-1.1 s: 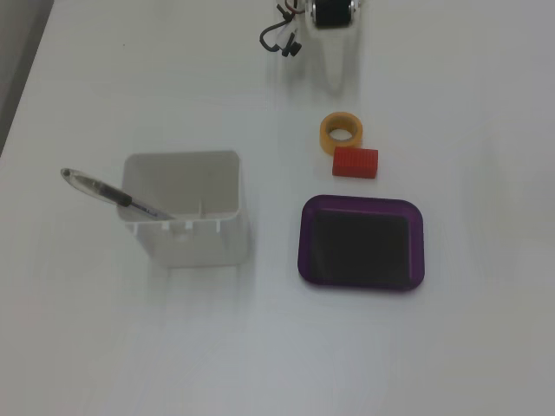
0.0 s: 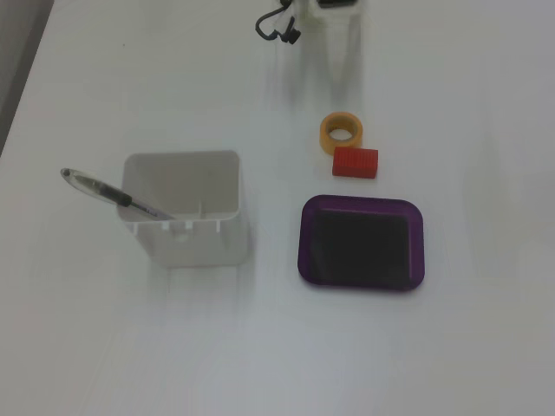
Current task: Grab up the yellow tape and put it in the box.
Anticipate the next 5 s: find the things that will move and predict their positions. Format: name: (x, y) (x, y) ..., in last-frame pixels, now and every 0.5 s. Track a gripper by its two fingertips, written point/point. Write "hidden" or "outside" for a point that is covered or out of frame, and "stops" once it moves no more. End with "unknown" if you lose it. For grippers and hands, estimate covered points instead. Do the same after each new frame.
yellow tape roll: (341, 133) (341, 133) (341, 133) (342, 133) (347, 131) (357, 121) (373, 136) (334, 224) (338, 226) (336, 232) (334, 237)
gripper: (334, 66)/(335, 67) (314, 65)/(317, 72) (336, 88)/(341, 101) (347, 104)/(353, 116) (345, 117)/(350, 129) (354, 110)/(354, 110) (378, 140)/(378, 140) (339, 212)/(339, 212) (337, 214)/(337, 215) (336, 210)/(338, 218) (344, 131)/(347, 137)

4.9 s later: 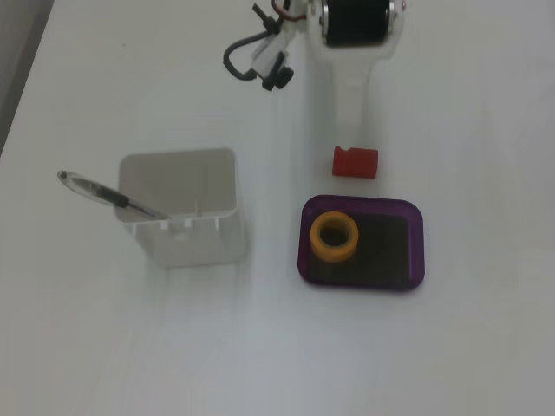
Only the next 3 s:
gripper: (345, 149)/(348, 155) (336, 70)/(338, 77) (329, 44)/(330, 51) (326, 68)/(327, 72) (324, 87)/(326, 90) stops

